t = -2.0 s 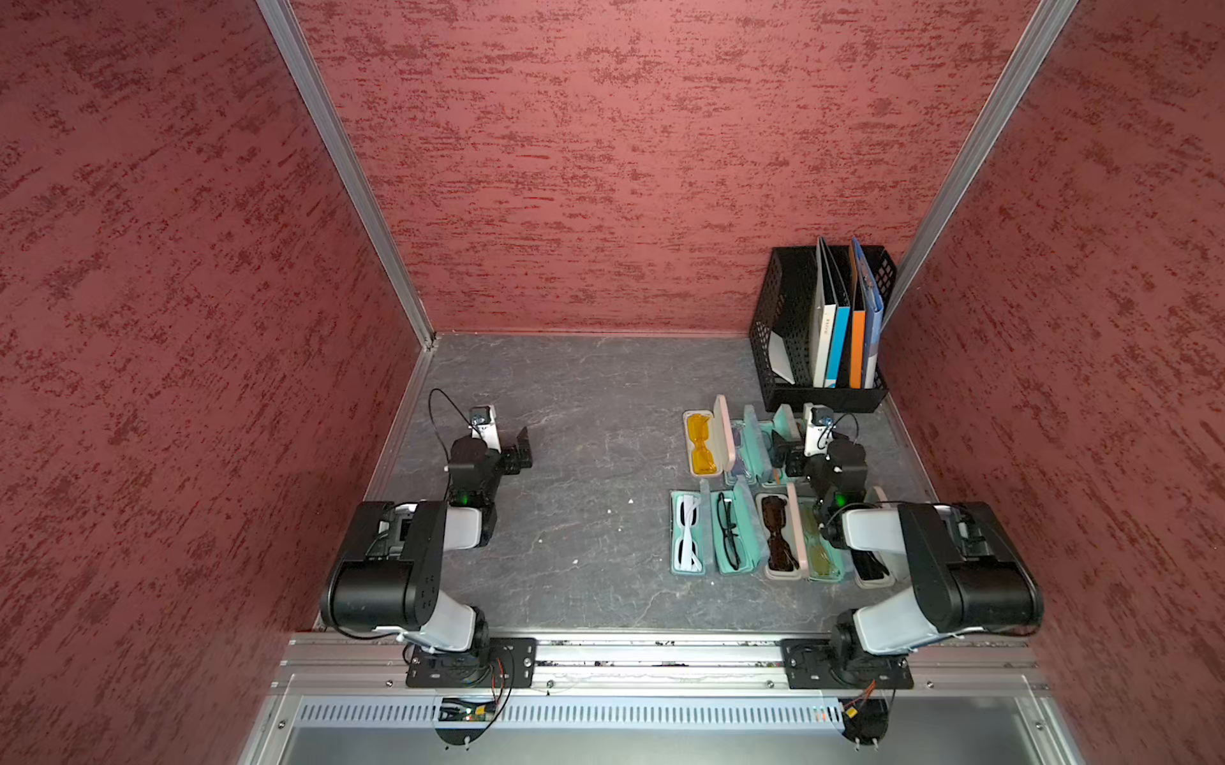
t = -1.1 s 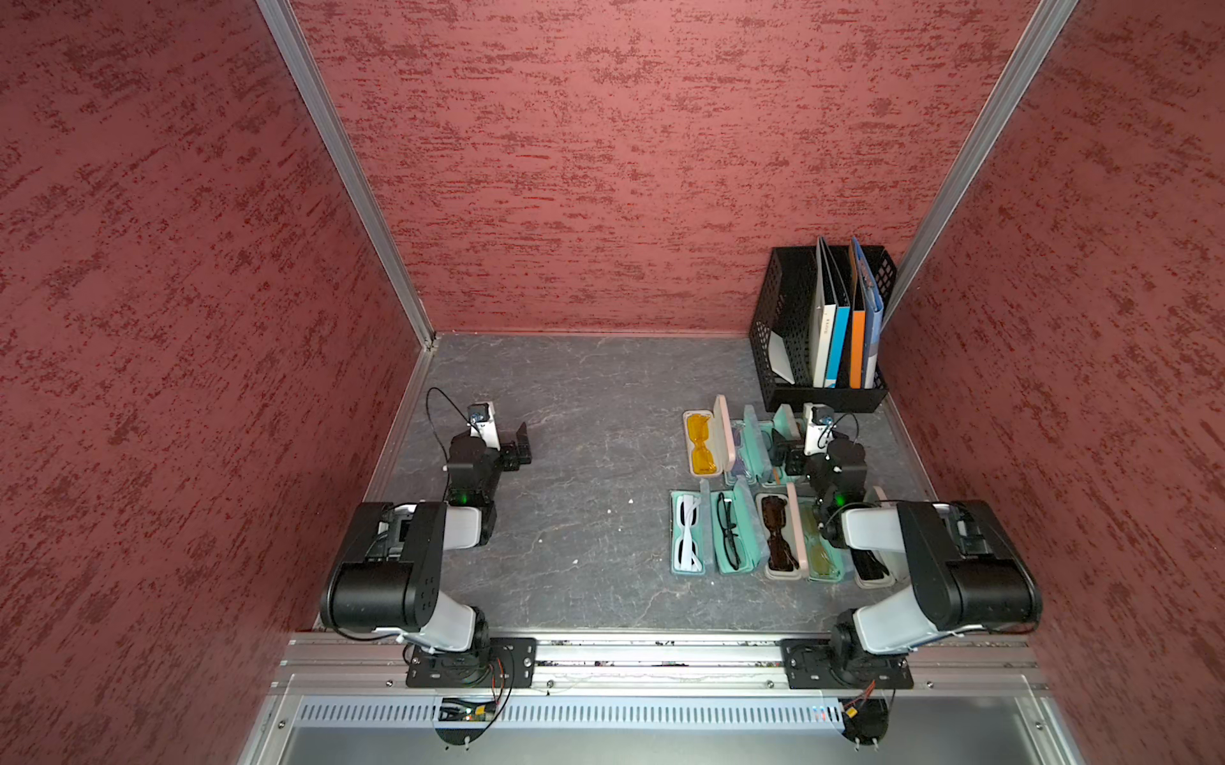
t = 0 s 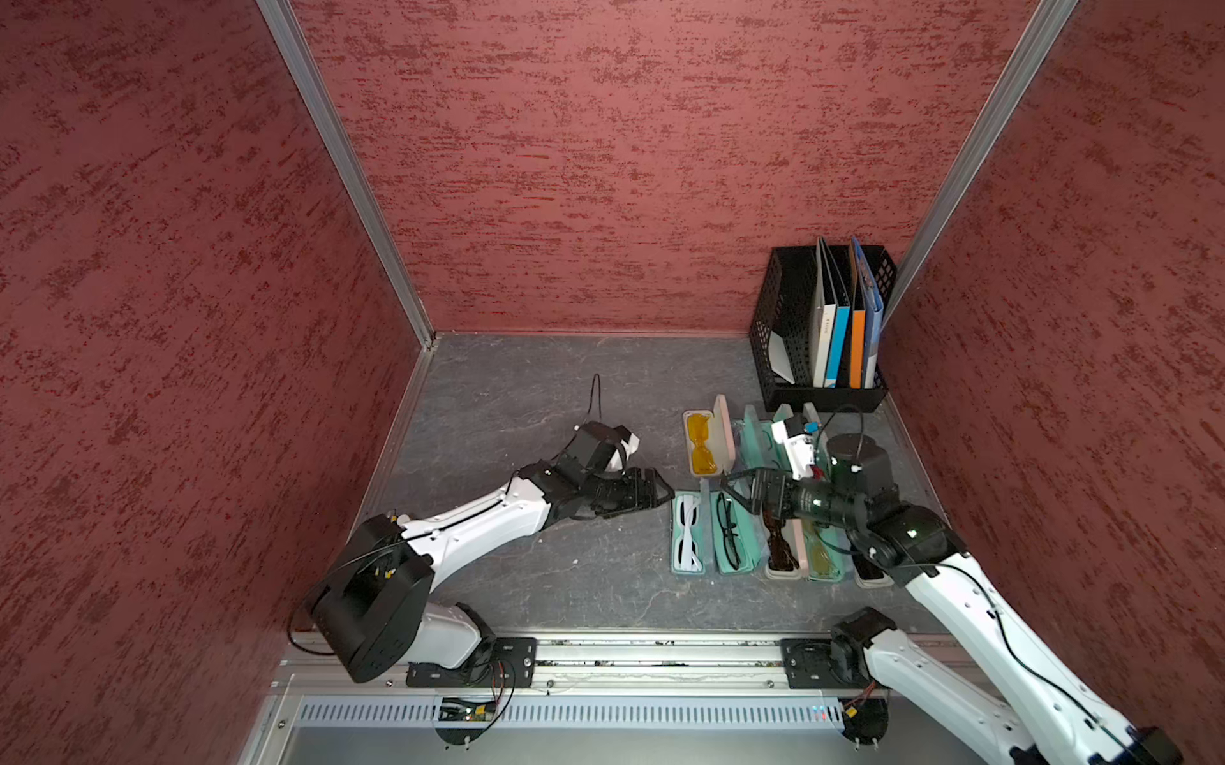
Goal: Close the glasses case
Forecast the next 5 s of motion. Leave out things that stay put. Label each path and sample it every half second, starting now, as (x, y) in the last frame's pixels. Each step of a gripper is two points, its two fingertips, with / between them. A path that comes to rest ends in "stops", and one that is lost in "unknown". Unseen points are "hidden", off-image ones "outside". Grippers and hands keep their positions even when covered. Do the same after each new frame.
robot's left gripper: (640, 501)/(672, 493) (663, 519)/(680, 514) (666, 522)/(677, 520) (669, 527)/(677, 525) (671, 528)/(676, 527) (674, 530)/(675, 529) (676, 529)/(677, 529) (677, 529)/(678, 529) (675, 528)/(682, 528) (660, 519)/(674, 517) (649, 520)/(680, 516)
robot's right gripper: (723, 479)/(754, 481) (717, 533)/(739, 536) (708, 539)/(717, 541) (707, 540)/(713, 541) (705, 538)/(710, 539) (704, 537)/(709, 538) (700, 534)/(704, 534) (695, 535)/(698, 536) (690, 545)/(694, 545) (683, 537)/(695, 538) (681, 535)/(700, 537)

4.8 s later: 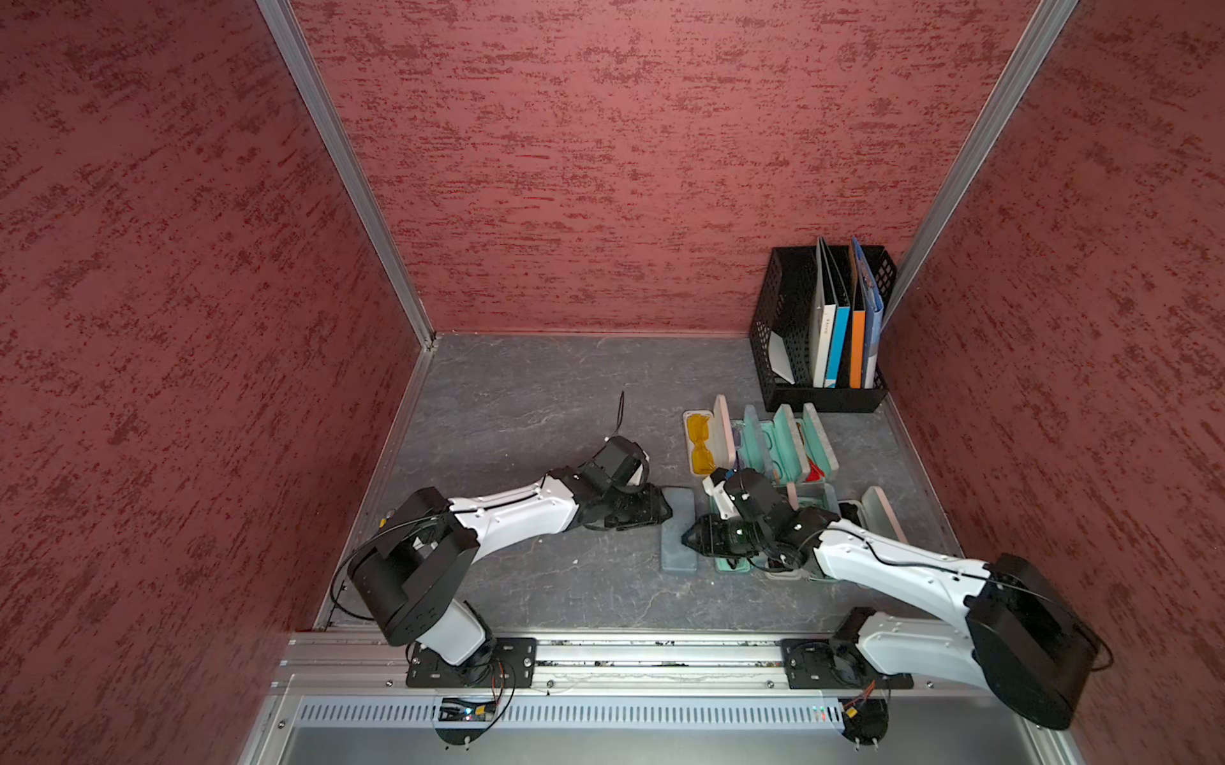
gray and teal case with white glasses: (678, 530) (678, 530) (678, 530) (628, 514) (579, 498) (556, 484) (551, 472) (546, 460) stops
robot's left gripper: (651, 517)/(672, 514) (647, 521)/(688, 519) (659, 529)/(707, 540) (651, 534)/(682, 544) (567, 520)/(599, 522) (531, 474)/(562, 474) (524, 451)/(568, 453) (603, 480)/(648, 483) (664, 529)/(700, 529) (679, 533)/(706, 532) (686, 536)/(709, 536)
robot's right gripper: (683, 540)/(696, 541) (699, 512)/(734, 512) (751, 520)/(792, 521) (752, 524)/(793, 524) (735, 519)/(776, 519) (728, 518)/(770, 519) (728, 521)/(769, 522) (733, 523)/(774, 527) (732, 535)/(770, 542) (732, 543)/(763, 548) (736, 548)/(759, 551)

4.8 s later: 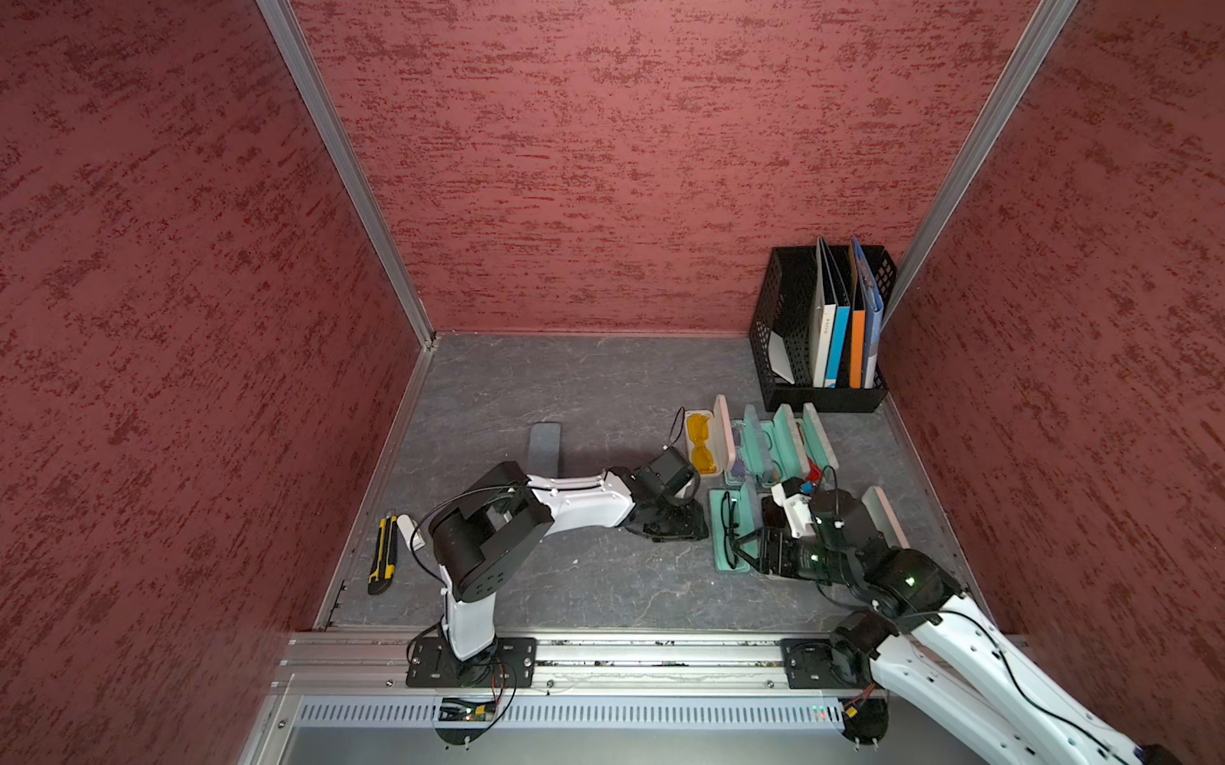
gray and teal case with black glasses: (735, 528) (736, 528) (736, 528) (733, 526) (720, 520) (702, 516) (691, 524) stops
robot's left gripper: (684, 536)/(708, 535) (696, 531)/(719, 530) (703, 526)/(720, 525) (701, 524)/(710, 524) (689, 521)/(695, 521) (680, 521)/(682, 521) (669, 525)/(673, 525) (660, 527)/(666, 529) (664, 518)/(672, 521) (663, 511)/(675, 514) (654, 511)/(667, 513)
robot's right gripper: (734, 547)/(759, 551) (737, 547)/(759, 550) (738, 547)/(759, 550) (736, 547)/(758, 551) (731, 544)/(752, 548) (726, 542)/(747, 546) (720, 540)/(741, 544) (718, 540)/(739, 543) (712, 538)/(731, 541) stops

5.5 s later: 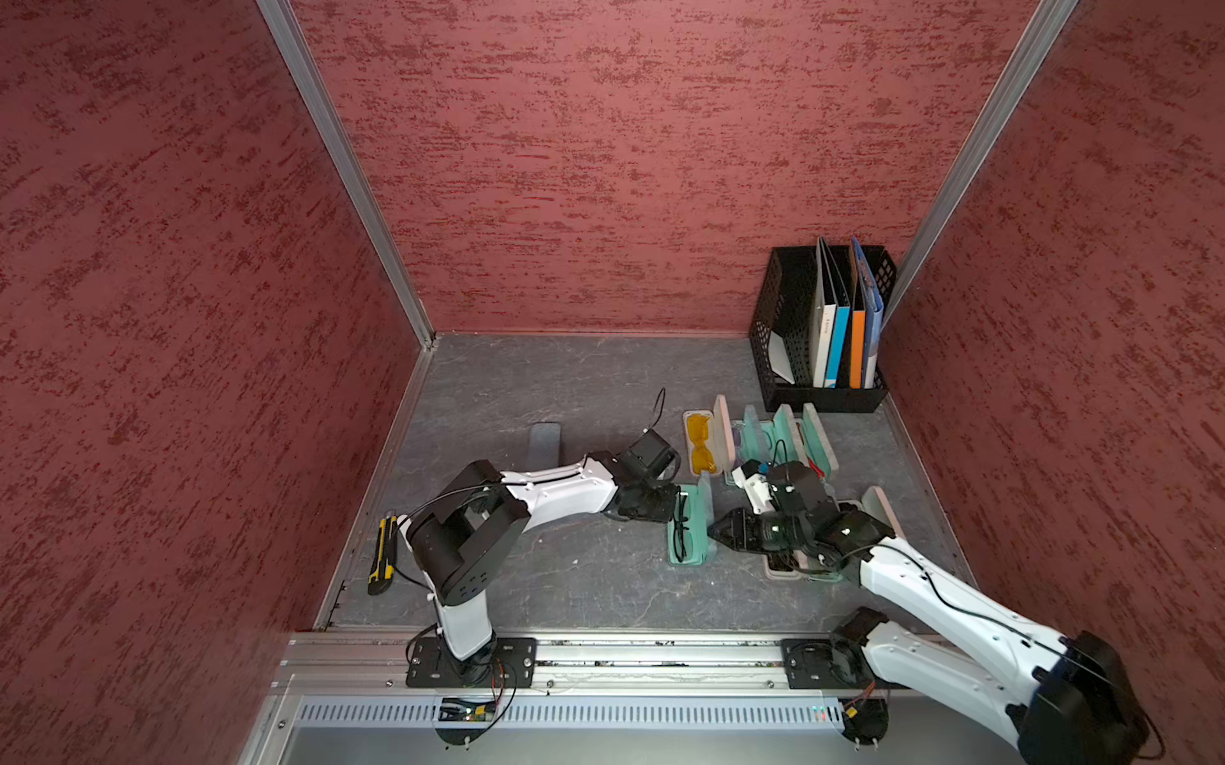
robot's left gripper: (662, 512)/(672, 513) (662, 516)/(670, 517) (664, 517)/(671, 517) (666, 517)/(672, 517) (667, 518)/(671, 518) (667, 518)/(671, 518) (670, 516)/(674, 517) (670, 516)/(678, 517) (651, 513)/(674, 512) (633, 518)/(671, 511) (640, 508)/(681, 500)
robot's right gripper: (709, 531)/(720, 533) (708, 528)/(718, 529) (707, 527)/(716, 528) (704, 527)/(712, 528) (701, 528)/(707, 529) (697, 527)/(703, 528) (690, 529)/(695, 529) (691, 535)/(698, 536) (687, 533)/(695, 534) (685, 532)/(695, 533) (683, 533)/(706, 537)

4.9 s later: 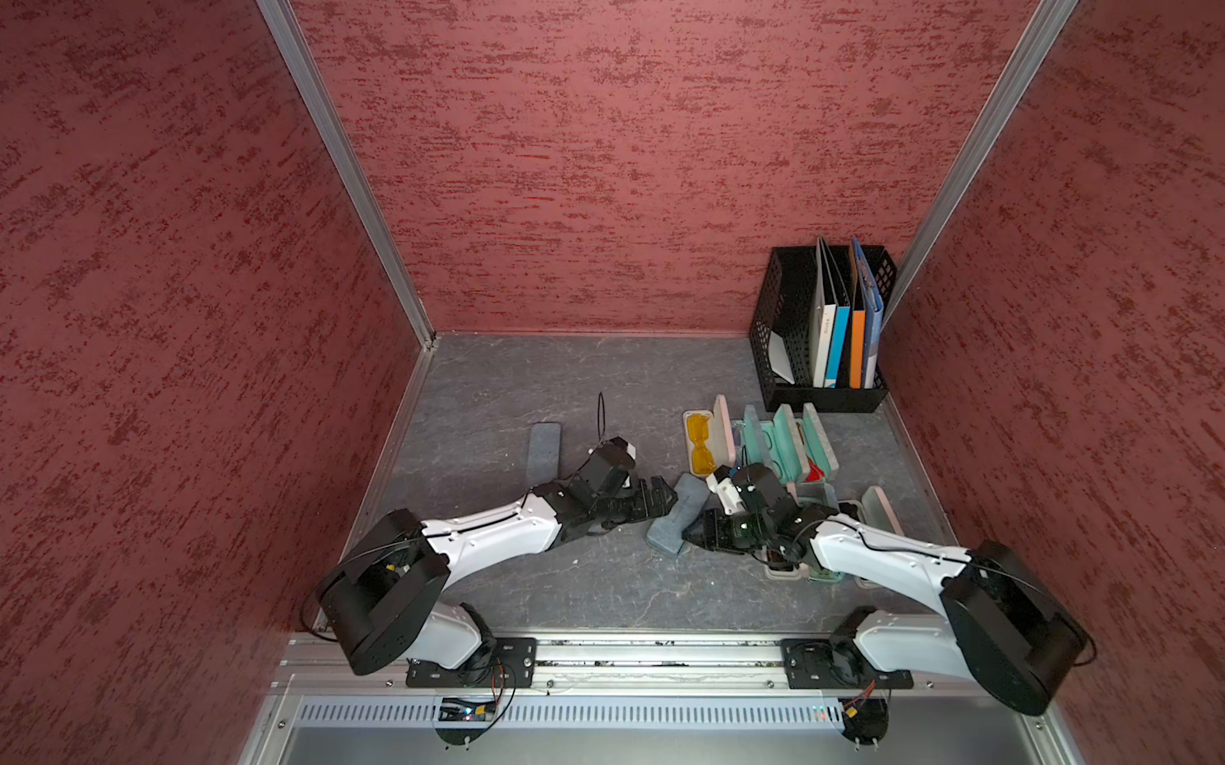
gray and teal case with black glasses: (678, 514) (679, 514) (679, 514) (676, 513) (676, 511) (670, 506) (639, 492) (602, 475) (579, 465) stops
robot's left gripper: (637, 507)/(677, 497) (652, 499)/(698, 505) (655, 519)/(699, 536) (642, 521)/(688, 537) (655, 520)/(688, 531) (653, 520)/(684, 529) (607, 501)/(638, 504) (570, 484)/(601, 484) (553, 481)/(594, 482) (561, 467)/(607, 466) (640, 510)/(683, 515)
robot's right gripper: (683, 535)/(699, 538) (729, 524)/(763, 526) (738, 540)/(775, 543) (732, 538)/(769, 541) (729, 541)/(765, 545) (723, 538)/(758, 542) (721, 537)/(755, 541) (720, 537)/(754, 541) (720, 538)/(754, 541) (725, 539)/(761, 543) (754, 516)/(798, 529)

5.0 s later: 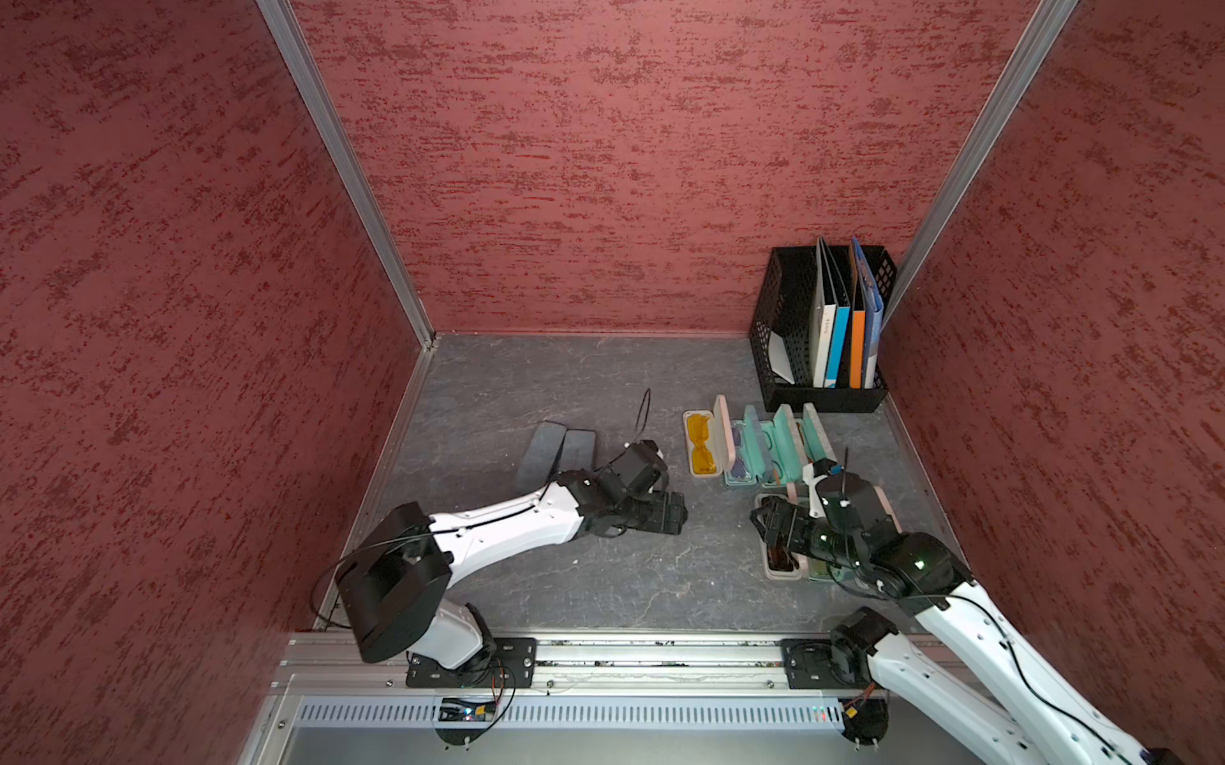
pink case with brown sunglasses: (783, 534) (783, 534) (783, 534) (783, 534) (779, 534) (768, 532) (753, 530) (735, 534) (719, 536) (704, 534) (693, 532)
robot's left gripper: (640, 509)/(683, 514) (708, 526)/(743, 524) (712, 527)/(745, 525) (700, 528)/(732, 527) (686, 526)/(717, 525) (676, 528)/(707, 527) (662, 532)/(693, 531) (650, 533)/(680, 531) (637, 533)/(667, 531) (593, 504)/(621, 496) (582, 495)/(611, 489)
robot's right gripper: (754, 516)/(798, 529) (774, 515)/(819, 537) (772, 525)/(816, 545) (774, 523)/(814, 542) (778, 527)/(804, 538) (767, 533)/(791, 543) (755, 535)/(775, 542) (742, 543)/(760, 548) (711, 544)/(729, 547) (698, 538)/(716, 541) (695, 537)/(713, 539)

